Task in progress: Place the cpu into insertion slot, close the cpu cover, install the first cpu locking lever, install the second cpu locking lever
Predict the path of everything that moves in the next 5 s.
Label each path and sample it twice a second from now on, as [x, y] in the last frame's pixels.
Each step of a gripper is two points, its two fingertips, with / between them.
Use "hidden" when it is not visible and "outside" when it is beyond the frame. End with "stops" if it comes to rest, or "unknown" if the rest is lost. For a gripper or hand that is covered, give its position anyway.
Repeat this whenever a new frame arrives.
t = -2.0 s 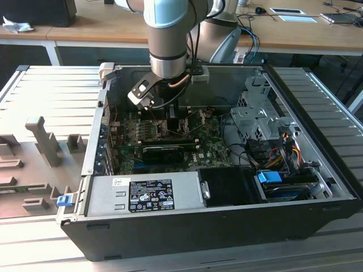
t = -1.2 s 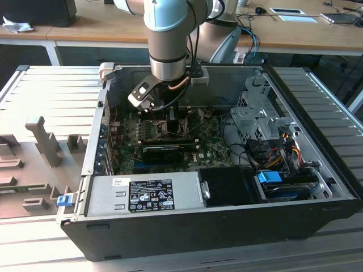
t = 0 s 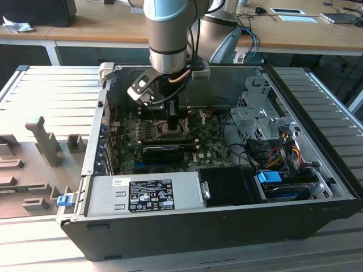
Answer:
gripper: [173, 132]/[172, 121] [173, 123]/[173, 123] [173, 121]/[173, 121] [174, 120]/[174, 120] [175, 113]/[175, 113] [177, 113]/[177, 113] [182, 113]/[182, 113] [186, 113]/[186, 113] [187, 113]/[187, 113] [188, 110]/[188, 110] [191, 110]/[191, 109]

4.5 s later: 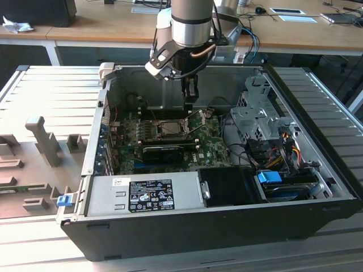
metal CPU socket cover: [195, 121] [195, 121] [195, 121] [195, 121] [195, 121] [195, 121] [195, 121] [195, 121] [192, 120] [190, 119] [187, 119]
gripper: [188, 110]/[188, 110] [191, 110]/[191, 109] [194, 108]/[194, 108] [201, 109]/[201, 109] [206, 112]/[206, 112] [209, 114]/[209, 114] [212, 116]/[212, 116] [210, 118]/[210, 118] [205, 118]/[205, 118] [201, 118]/[201, 118] [194, 119]/[194, 118]

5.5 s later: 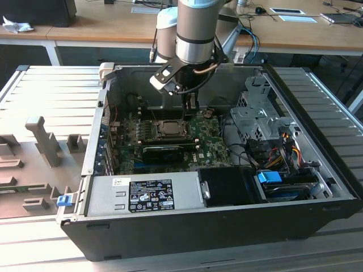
metal CPU socket cover: [183, 119] [176, 124] [172, 127] stops
gripper: [187, 121]/[187, 121] [184, 123]/[184, 122] [180, 123]/[180, 123] [177, 123]/[177, 123] [174, 123]/[174, 123] [172, 123]/[172, 123] [171, 123]/[171, 123] [170, 122]/[170, 122] [171, 119]/[171, 119] [171, 116]/[171, 116] [171, 111]/[171, 111]

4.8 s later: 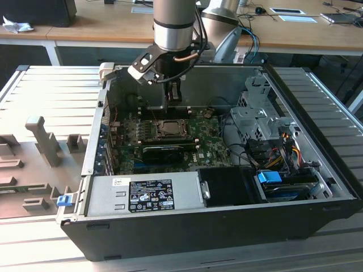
gripper: [171, 114]/[171, 114] [171, 108]/[171, 108] stops

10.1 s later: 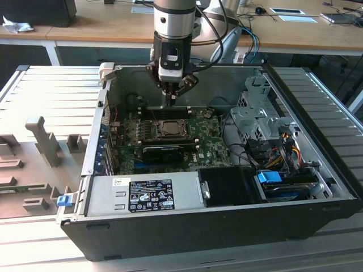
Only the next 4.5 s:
gripper: [171, 106]/[170, 106] [170, 106]/[170, 106] [170, 106]/[170, 106] [170, 106]/[170, 106] [170, 106]/[170, 106] [169, 106]/[168, 106] [168, 107]/[168, 107] [168, 107]/[168, 107] [161, 108]/[161, 108] [153, 110]/[153, 110]

